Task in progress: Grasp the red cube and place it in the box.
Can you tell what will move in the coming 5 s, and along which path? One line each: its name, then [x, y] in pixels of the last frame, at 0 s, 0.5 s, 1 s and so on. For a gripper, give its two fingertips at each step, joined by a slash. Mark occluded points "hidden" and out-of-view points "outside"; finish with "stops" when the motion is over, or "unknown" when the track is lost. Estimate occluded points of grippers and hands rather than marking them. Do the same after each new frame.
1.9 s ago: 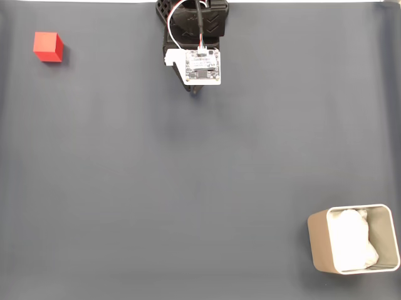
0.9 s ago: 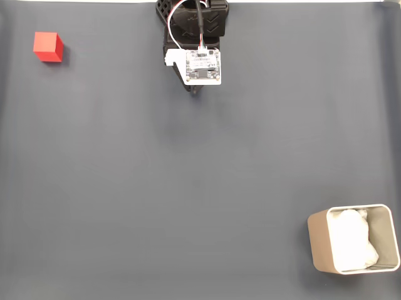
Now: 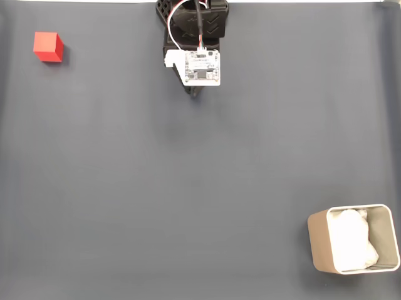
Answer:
black robot gripper: [189, 93]/[194, 96] [189, 114]/[196, 115] [173, 118]/[181, 119] [150, 118]/[158, 120] [102, 99]/[108, 104] [67, 69]/[70, 75] [45, 46]/[47, 52] [38, 30]/[38, 36] [40, 22]/[39, 28] [44, 18]/[42, 43] [50, 23]/[48, 57]

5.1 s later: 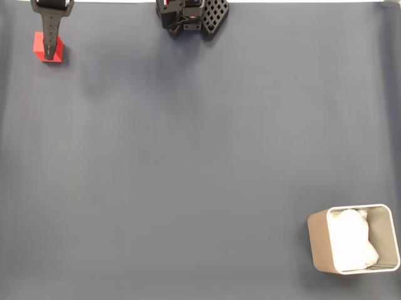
black robot gripper: [51, 24]/[49, 59] [52, 27]/[49, 63] [52, 30]/[48, 67] [52, 32]/[46, 72] [51, 35]/[44, 76] [49, 37]/[41, 78] [49, 38]/[40, 80] [49, 39]/[41, 78] [49, 39]/[42, 71] [48, 39]/[43, 63] [48, 39]/[46, 61]

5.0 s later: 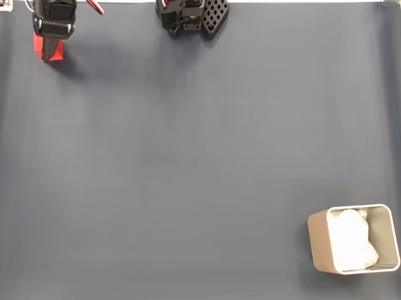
red cube: [48, 46] [41, 71] [46, 136] [131, 186] [227, 200] [302, 208] [344, 214] [367, 226] [362, 233] [356, 234] [357, 234]
black robot gripper: [48, 39]/[46, 61] [41, 63]/[42, 85] [39, 128]/[55, 153] [116, 182]/[150, 197] [209, 202]/[247, 203] [284, 214]/[321, 203] [327, 223]/[362, 208] [352, 236]/[384, 219] [348, 244]/[379, 227] [343, 244]/[372, 229] [345, 245]/[373, 229]

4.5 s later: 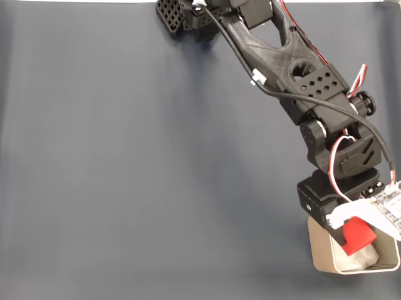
red cube: [356, 234] [357, 234] [358, 234] [352, 238] [347, 240] [344, 240] stops
black robot gripper: [343, 244]/[372, 229] [345, 245]/[373, 229] [347, 246]/[375, 229] [351, 251]/[389, 226] [354, 257]/[398, 226] [355, 265]/[400, 233] [350, 264]/[398, 234] [350, 262]/[390, 238] [339, 254]/[350, 251] [289, 240]/[299, 239] [240, 218]/[250, 217]

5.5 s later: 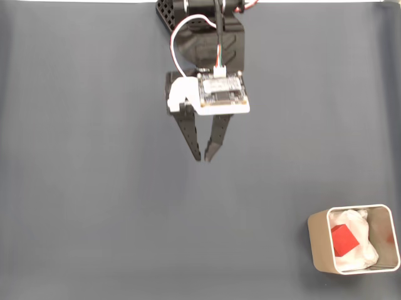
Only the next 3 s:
black robot gripper: [199, 160]/[207, 161] [195, 136]/[204, 136] [194, 127]/[201, 127] [189, 107]/[196, 108] [189, 93]/[195, 95] stops

